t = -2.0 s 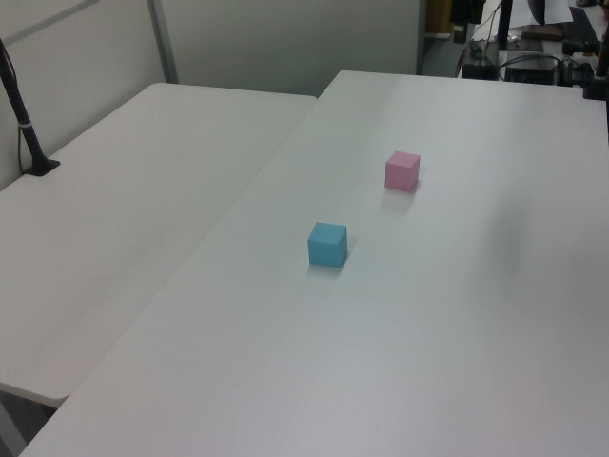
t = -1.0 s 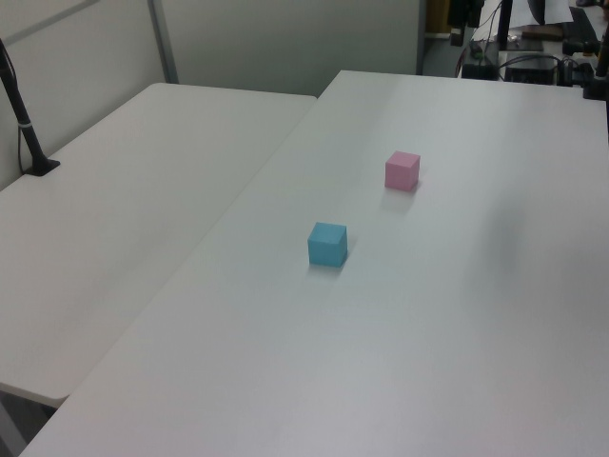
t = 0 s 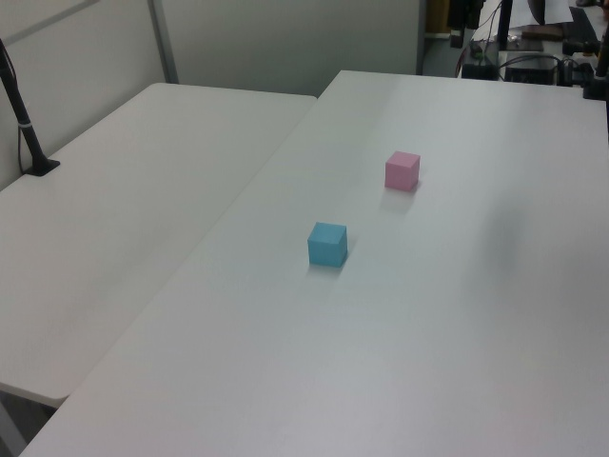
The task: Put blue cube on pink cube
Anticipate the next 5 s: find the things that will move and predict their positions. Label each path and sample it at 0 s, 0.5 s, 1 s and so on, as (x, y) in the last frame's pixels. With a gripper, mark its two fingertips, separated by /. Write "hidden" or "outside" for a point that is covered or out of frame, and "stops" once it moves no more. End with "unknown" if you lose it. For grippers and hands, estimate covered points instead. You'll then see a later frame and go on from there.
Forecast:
gripper: (473, 29)/(457, 47) (472, 30)/(457, 48) (471, 33)/(456, 51) (467, 39)/(453, 58) (466, 43)/(452, 61) (462, 58)/(448, 77) (407, 115)/(392, 134) (361, 183)/(340, 200) (351, 208)/(335, 232) (351, 207)/(337, 234) (348, 220)/(335, 248)

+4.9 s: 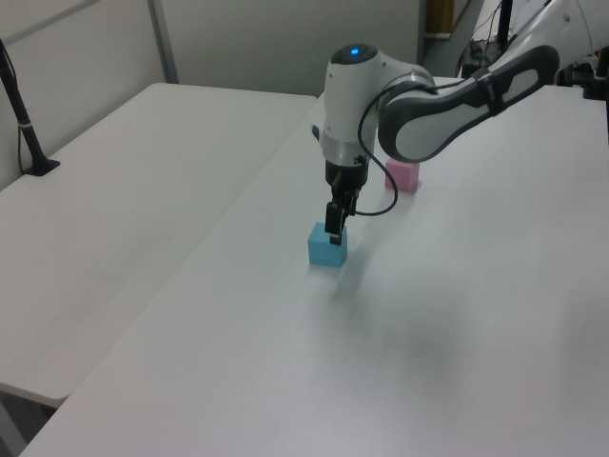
blue cube: (327, 245) (327, 245) (326, 243) (320, 233) (328, 185) (361, 122) (394, 93) (405, 105) (403, 119) (403, 134) (405, 143)
gripper: (349, 215)/(336, 242) (340, 225)/(326, 252) (341, 230)/(329, 257) (334, 232)/(326, 250) (338, 177)/(328, 193) (375, 116)/(364, 129) (410, 80)/(402, 91) (417, 100)/(407, 109) (416, 115)/(406, 125) (415, 128)/(405, 139) (417, 135)/(408, 147)

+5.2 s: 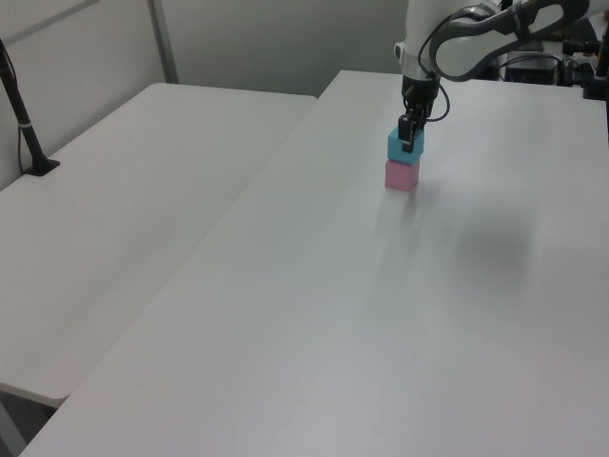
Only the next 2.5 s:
gripper: (417, 139)/(408, 151) (421, 129)/(404, 148) (438, 84)/(417, 101) (481, 14)/(454, 27) (485, 20)/(462, 35) (479, 26)/(466, 43)

